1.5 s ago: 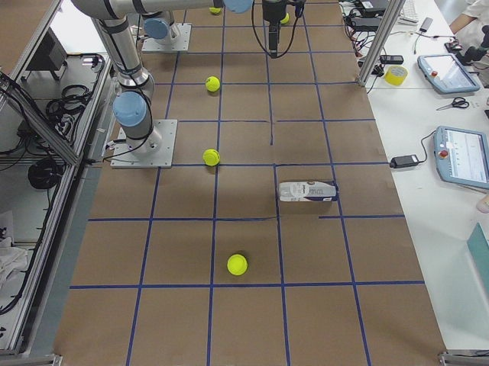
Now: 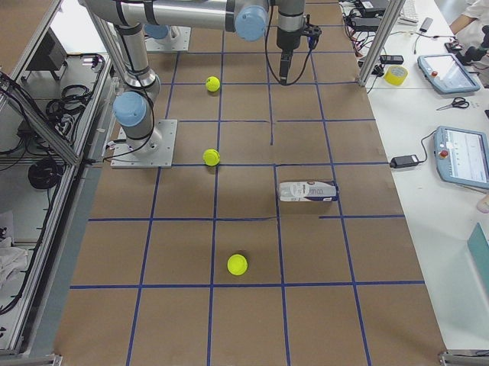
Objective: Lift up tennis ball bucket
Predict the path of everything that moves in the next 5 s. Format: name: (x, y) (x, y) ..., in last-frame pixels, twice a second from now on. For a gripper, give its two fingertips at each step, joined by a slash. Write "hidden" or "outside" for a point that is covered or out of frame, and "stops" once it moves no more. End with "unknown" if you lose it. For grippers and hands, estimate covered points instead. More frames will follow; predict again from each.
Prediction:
clear tennis ball can with white and blue label: (308, 191) (308, 191) (308, 192) (309, 192) (309, 192) (309, 191) (309, 191) (311, 186) (315, 179) (318, 169) (315, 132)
robot's right gripper: (286, 68)/(283, 82) (303, 115)/(302, 131) (308, 159)/(309, 177) (307, 171)/(308, 190) (310, 171)/(312, 190) (309, 175)/(311, 194) (305, 183)/(308, 202) (304, 186)/(307, 204) (306, 191)/(308, 202) (314, 170)/(316, 178) (319, 127)/(324, 134)

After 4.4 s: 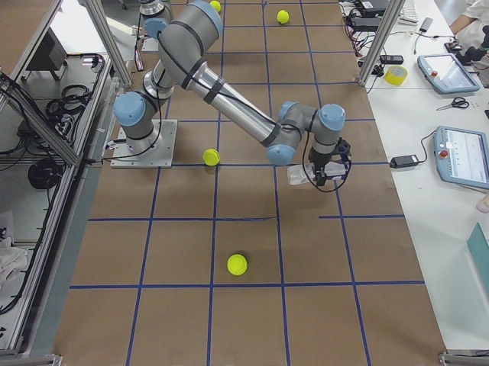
clear tennis ball can with white and blue label: (318, 173) (316, 136) (313, 100) (310, 70) (305, 65) (299, 61) (295, 63) (299, 63) (305, 62) (310, 61) (318, 60)
robot's left gripper: outside outside outside outside outside outside outside outside outside outside outside/(289, 0)
robot's right gripper: (313, 174)/(315, 183) (318, 132)/(324, 139) (315, 92)/(322, 97) (302, 71)/(312, 74) (297, 63)/(307, 62) (294, 67)/(304, 63) (288, 69)/(300, 65) (288, 63)/(304, 57) (287, 53)/(305, 47) (288, 52)/(306, 50) (286, 49)/(300, 53)

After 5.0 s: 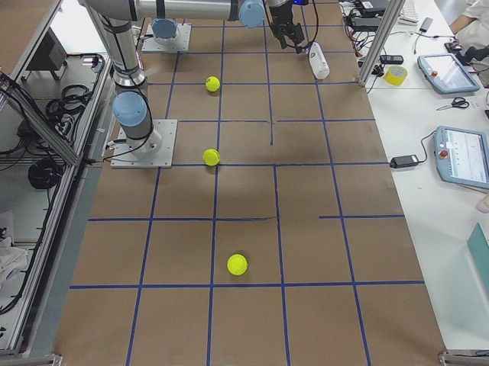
clear tennis ball can with white and blue label: (318, 60) (317, 60) (317, 60) (317, 59) (317, 60) (318, 60) (319, 60) (318, 55) (309, 48) (300, 41) (295, 40)
robot's left gripper: outside/(289, 0) (301, 13)/(304, 12) (310, 24)/(314, 21) (307, 34)/(314, 30) (308, 43)/(317, 39) (310, 48)/(319, 45) (313, 49)/(317, 47) (317, 41)/(318, 41) (319, 26)/(319, 26) (306, 26)/(306, 26) (296, 28)/(296, 28)
robot's right gripper: (286, 49)/(300, 53) (271, 42)/(279, 51) (254, 38)/(255, 52) (262, 34)/(259, 49) (282, 29)/(277, 45) (287, 28)/(283, 44) stops

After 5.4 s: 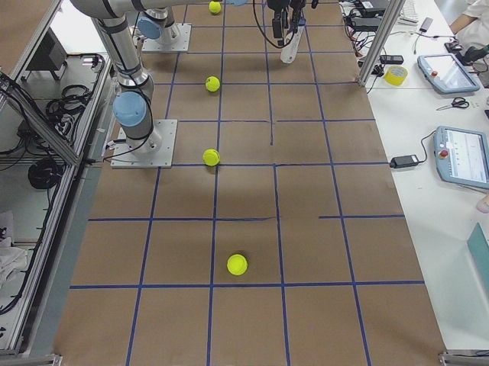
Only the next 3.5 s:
robot's left gripper: (294, 32)/(294, 32) (295, 33)/(294, 34) (294, 22)/(292, 30) outside/(284, 7) outside outside outside outside

